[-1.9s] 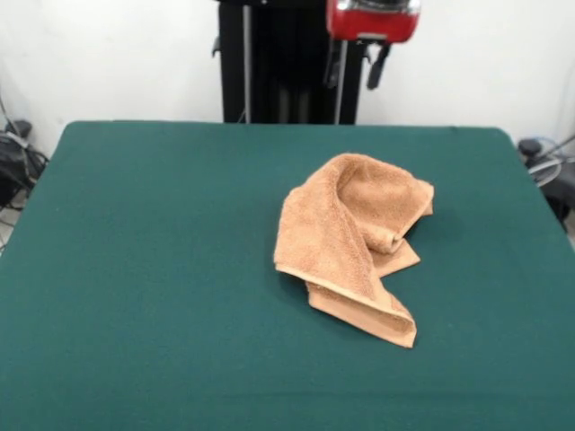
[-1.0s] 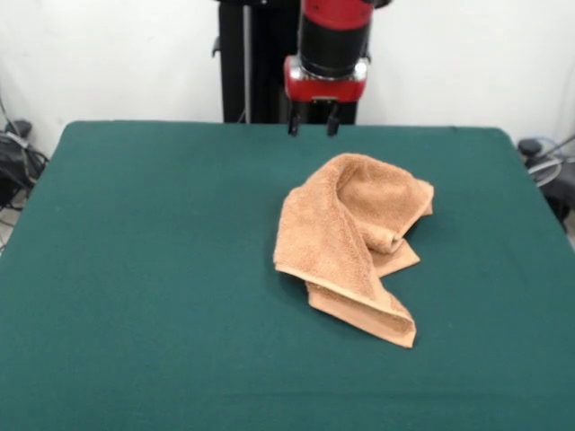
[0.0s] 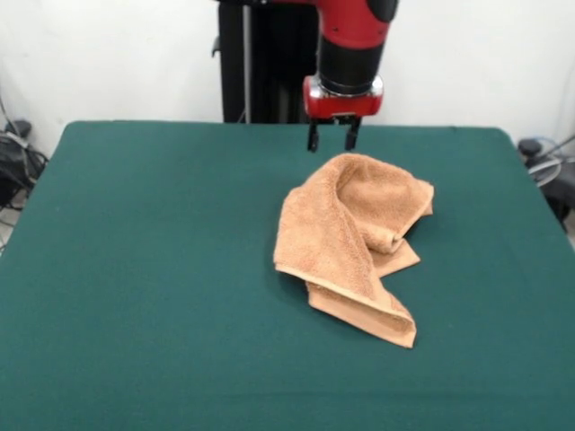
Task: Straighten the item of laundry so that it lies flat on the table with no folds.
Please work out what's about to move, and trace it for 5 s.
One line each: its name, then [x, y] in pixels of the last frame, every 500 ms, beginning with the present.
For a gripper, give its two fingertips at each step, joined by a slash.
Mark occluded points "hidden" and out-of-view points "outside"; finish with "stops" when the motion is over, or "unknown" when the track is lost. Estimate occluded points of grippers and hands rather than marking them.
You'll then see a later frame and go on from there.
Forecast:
gripper: [347, 145]/[320, 148] [354, 153]/[328, 155] [365, 167]/[341, 170] [367, 160]/[342, 163] [371, 127]/[344, 129] [370, 144]/[342, 146] [356, 175]/[328, 177] [337, 183]/[309, 183] [340, 176]/[311, 176] [348, 174]/[318, 173] [342, 181]/[311, 179]

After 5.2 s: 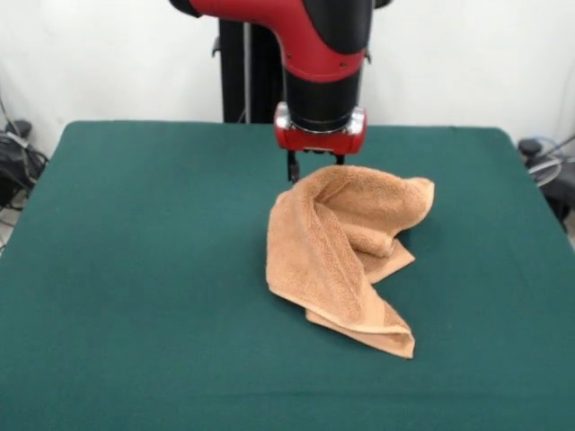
orange towel: [343, 251] [338, 259] [335, 266] [335, 272] [339, 278] [331, 265] stops
gripper: [334, 184]/[303, 183] [331, 190]/[299, 188] [329, 194]/[296, 191] [327, 197]/[292, 194] [345, 200]/[307, 195] [353, 190]/[315, 182] [341, 185]/[303, 176] [337, 192]/[299, 183] [339, 193]/[303, 185] [339, 201]/[304, 192] [338, 208]/[304, 199]

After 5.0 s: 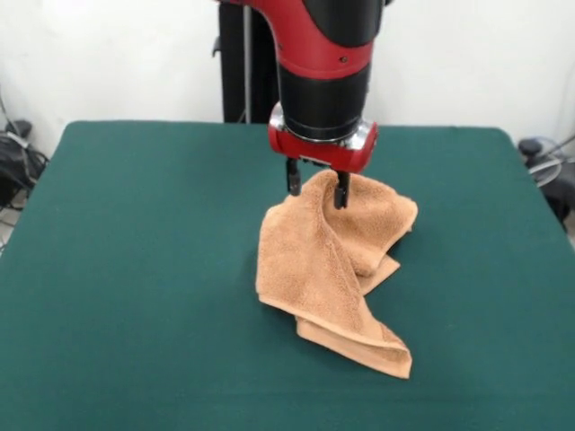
orange towel: [331, 265] [331, 265] [331, 265] [329, 264] [329, 264] [329, 264] [329, 264] [329, 264] [330, 265] [332, 266] [343, 270]
gripper: [338, 206]/[304, 198] [337, 212]/[304, 203] [322, 209]/[289, 200] [318, 207]/[286, 199] [323, 209]/[290, 202] [322, 210]/[290, 202] [323, 211]/[291, 203] [321, 210]/[289, 203] [321, 209]/[289, 201] [337, 209]/[305, 202] [369, 211]/[336, 205]

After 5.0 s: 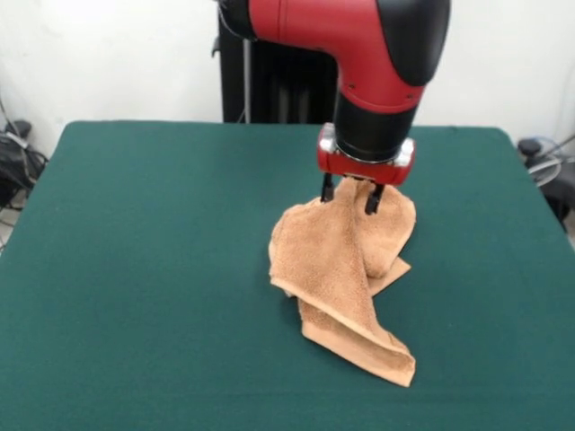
orange towel: [343, 270] [342, 270] [342, 270] [341, 269] [341, 268] [341, 268] [341, 268] [341, 270] [340, 271] [340, 270] [384, 225]
gripper: [369, 211]/[337, 205] [363, 210]/[331, 204] [352, 210]/[321, 204] [352, 203]/[321, 197] [353, 198]/[323, 192] [360, 199]/[330, 194] [359, 203]/[329, 198] [342, 206]/[342, 206] [342, 207]/[341, 207] [345, 199]/[345, 199] [398, 143]/[398, 143]

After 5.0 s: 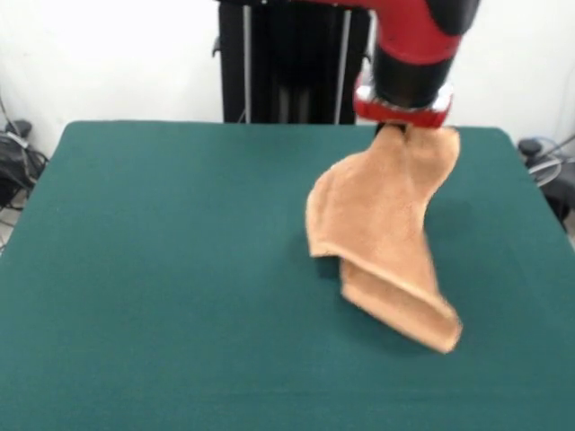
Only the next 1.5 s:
orange towel: [384, 225] [445, 171] [453, 144] [387, 140]
gripper: [385, 154]/[385, 154] [449, 104]/[449, 104] [463, 76]/[463, 76] [380, 79]/[380, 79]

